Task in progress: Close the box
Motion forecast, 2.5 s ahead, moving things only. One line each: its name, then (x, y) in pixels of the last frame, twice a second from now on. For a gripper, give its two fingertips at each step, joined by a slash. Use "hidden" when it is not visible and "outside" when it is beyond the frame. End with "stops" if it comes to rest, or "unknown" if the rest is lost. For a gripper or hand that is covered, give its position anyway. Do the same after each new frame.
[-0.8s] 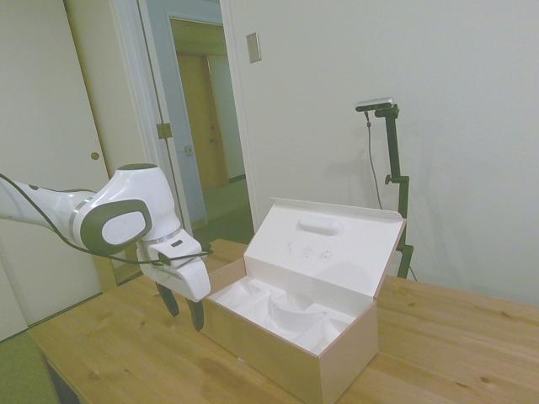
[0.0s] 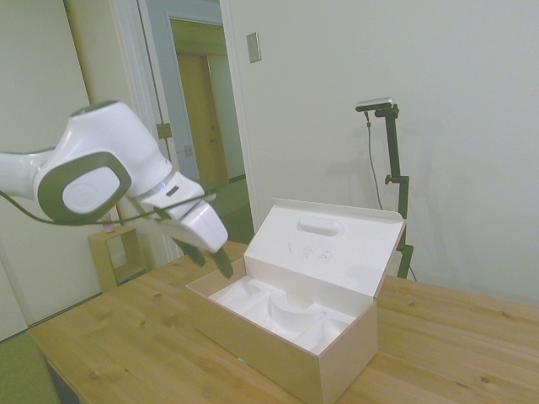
gripper: (228, 279)/(203, 269) (267, 181)/(242, 181) (294, 159)/(271, 159) (322, 166)/(298, 164) (340, 192)/(316, 189) (347, 216)/(323, 210)

